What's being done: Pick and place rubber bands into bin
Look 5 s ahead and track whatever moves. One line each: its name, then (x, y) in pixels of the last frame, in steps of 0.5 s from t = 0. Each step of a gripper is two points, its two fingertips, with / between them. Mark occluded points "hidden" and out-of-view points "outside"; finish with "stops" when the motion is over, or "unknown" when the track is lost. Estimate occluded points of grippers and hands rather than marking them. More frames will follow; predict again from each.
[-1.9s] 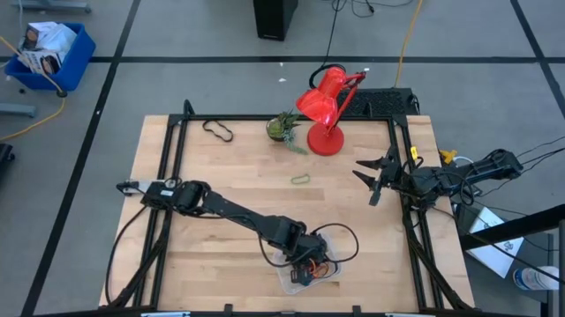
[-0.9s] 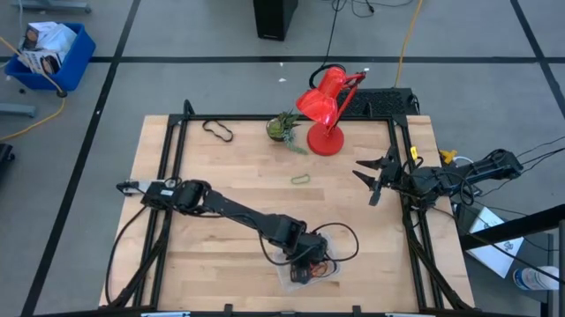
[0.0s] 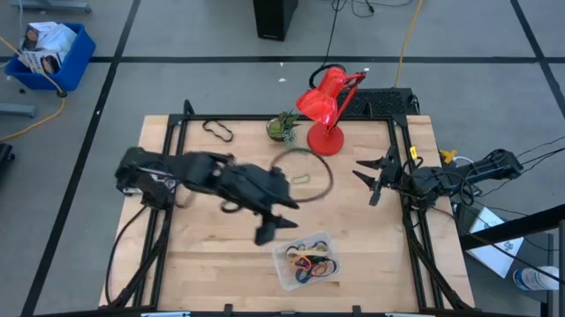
robot's left gripper: (299, 209)/(298, 227) (284, 190)/(279, 210) (268, 146)/(272, 162) (282, 153)/(286, 166) (290, 160)/(293, 172) (290, 166)/(295, 178) (291, 169)/(295, 180) (293, 174)/(295, 179) (291, 182)/(292, 183) (293, 183)/(293, 183) (284, 176)/(284, 176)

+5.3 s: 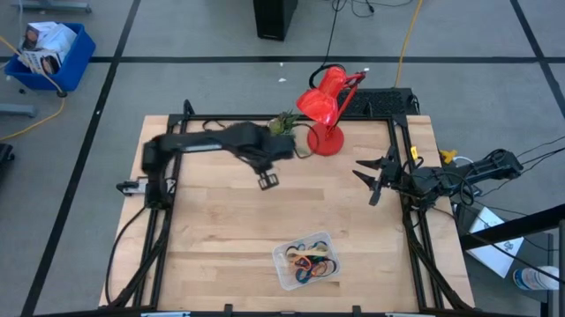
green rubber band: hidden hidden (280, 209) (312, 252) (317, 263) stops
robot's left gripper: (265, 165)/(265, 165) (255, 148)/(255, 148) (285, 202)/(285, 203) (312, 247)/(312, 247) (307, 259)/(307, 260) (308, 259)/(308, 260) (307, 256)/(308, 261) (302, 236)/(302, 250) (282, 194)/(282, 210) (222, 125)/(230, 131) (228, 120)/(234, 125)

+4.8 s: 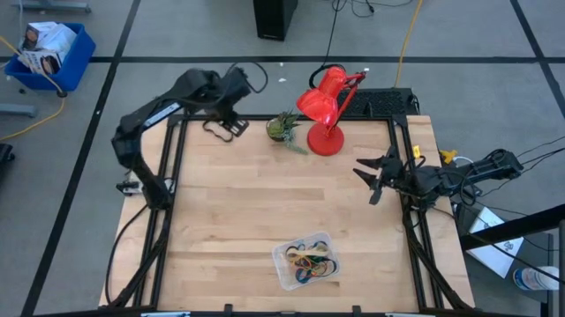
black rubber band: (218, 130) (218, 130) (218, 130) (218, 130) (218, 130) (219, 130) (229, 127) (218, 122) (237, 130) (277, 193) (306, 241)
robot's left gripper: (223, 116)/(229, 122) (230, 128)/(236, 132) (228, 131)/(234, 134) (228, 138)/(234, 141) (228, 140)/(234, 143) (231, 141)/(231, 142) (234, 119)/(234, 119) (210, 100)/(210, 100) (218, 127)/(218, 127) (275, 205)/(275, 205) (314, 261)/(314, 262)

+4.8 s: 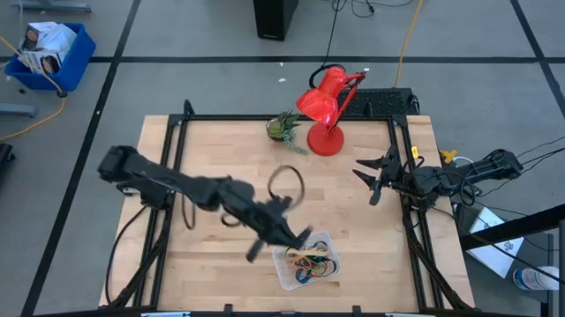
black rubber band: (303, 239) (311, 246) (319, 253) (315, 251) (310, 250) (306, 251) (303, 253) stops
robot's left gripper: (301, 246)/(300, 246) (321, 270)/(321, 270) (322, 268)/(322, 268) (317, 263)/(317, 264) (307, 255)/(307, 256) (302, 256)/(302, 256) (299, 264)/(300, 265) (305, 262)/(306, 264) (310, 251)/(310, 253) (272, 192)/(271, 195) (228, 141)/(229, 144)
robot's right gripper: (353, 169)/(356, 161) (353, 171)/(356, 163) (353, 172)/(356, 164) (353, 172)/(356, 164) (353, 172)/(356, 164) (353, 172)/(356, 164) (353, 172)/(356, 164) (353, 172)/(356, 164) (353, 173)/(356, 165) (354, 170)/(357, 162) (371, 150)/(376, 143)

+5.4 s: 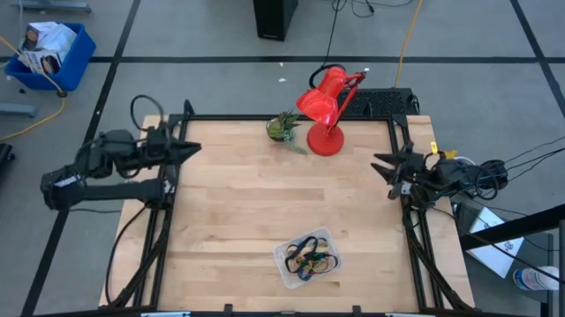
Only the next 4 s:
robot's left gripper: (204, 144)/(204, 147) (200, 157)/(200, 159) (217, 165)/(218, 167) stops
robot's right gripper: (372, 162)/(374, 154) (370, 165)/(373, 158) (363, 169)/(365, 162) (358, 173)/(361, 166) stops

